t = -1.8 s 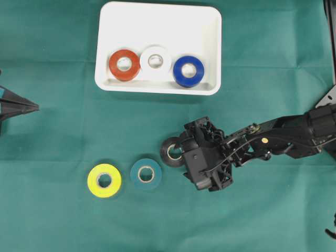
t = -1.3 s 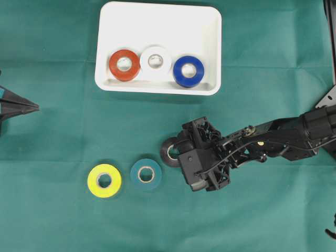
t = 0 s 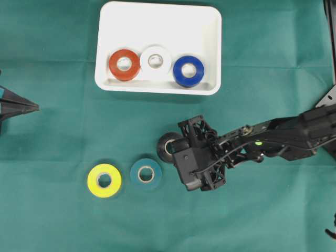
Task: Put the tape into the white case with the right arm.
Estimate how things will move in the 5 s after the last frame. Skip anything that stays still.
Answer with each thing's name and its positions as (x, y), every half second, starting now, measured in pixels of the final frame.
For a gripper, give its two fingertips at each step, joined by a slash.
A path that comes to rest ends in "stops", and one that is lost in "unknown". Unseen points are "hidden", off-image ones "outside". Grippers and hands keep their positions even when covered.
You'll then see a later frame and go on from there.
black tape roll: (171, 147) (169, 140) (172, 89) (182, 52) (188, 39) stops
robot's right gripper: (178, 162)/(177, 158) (176, 155)/(175, 150) (172, 105)/(172, 101) (182, 64)/(183, 60) (191, 53)/(192, 49) (193, 64)/(200, 45) (221, 73)/(227, 54) (245, 84)/(251, 65) (249, 93)/(254, 74) (251, 133)/(250, 112) (254, 141)/(251, 120)

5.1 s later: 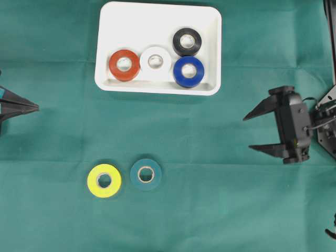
teal tape roll: (146, 174) (146, 174) (146, 174) (146, 174) (146, 174) (145, 173) (143, 171) (143, 160) (142, 124) (145, 62) (152, 30)
robot's right gripper: (253, 144)/(250, 124) (217, 168)/(212, 147) (174, 194)/(167, 174) (152, 206)/(146, 185) (157, 198)/(151, 178) (153, 191)/(150, 180) (150, 186)/(149, 182) (152, 180)/(151, 177) (145, 140)/(145, 136) (146, 73)/(146, 70) (153, 39)/(154, 35)

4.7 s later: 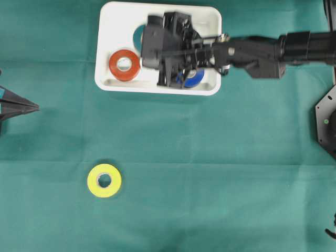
teal tape roll: (149, 39) (154, 24) (149, 35) (147, 33) (144, 31) stops
robot's right gripper: (149, 54)/(150, 51) (154, 40)/(155, 36) (152, 50)/(159, 27) (166, 58)/(174, 31) (214, 74)/(221, 46) (245, 86)/(252, 58) (250, 92)/(255, 64) (254, 130)/(251, 101) (254, 138)/(251, 110) (214, 159)/(207, 133) (159, 181)/(151, 154)

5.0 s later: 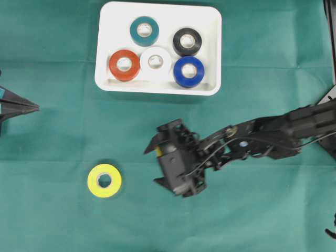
yellow tape roll: (104, 181) (104, 181) (104, 181) (104, 180) (105, 177) (105, 174) (102, 172) (98, 155) (103, 109) (113, 52) (118, 27)
robot's right gripper: (159, 180)/(152, 154) (121, 201)/(113, 174) (111, 204)/(103, 177) (116, 202)/(109, 177) (110, 201)/(107, 177) (109, 186)/(109, 179) (109, 185)/(109, 181) (102, 174)/(103, 170) (108, 121)/(109, 117) (112, 58)/(114, 54) (119, 40)/(120, 37)

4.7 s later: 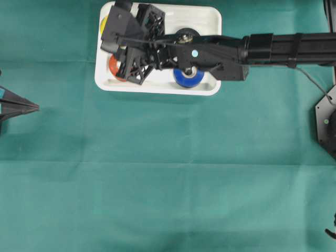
yellow tape roll: (117, 28) (119, 26) (122, 33) (124, 44) stops
robot's right gripper: (117, 44)/(119, 40) (119, 38)/(121, 34) (116, 45)/(125, 26) (144, 42)/(155, 23) (199, 52)/(210, 33) (234, 62)/(243, 43) (269, 73)/(277, 53) (282, 76)/(290, 57) (279, 85)/(284, 65) (278, 113)/(278, 91) (280, 122)/(278, 100)

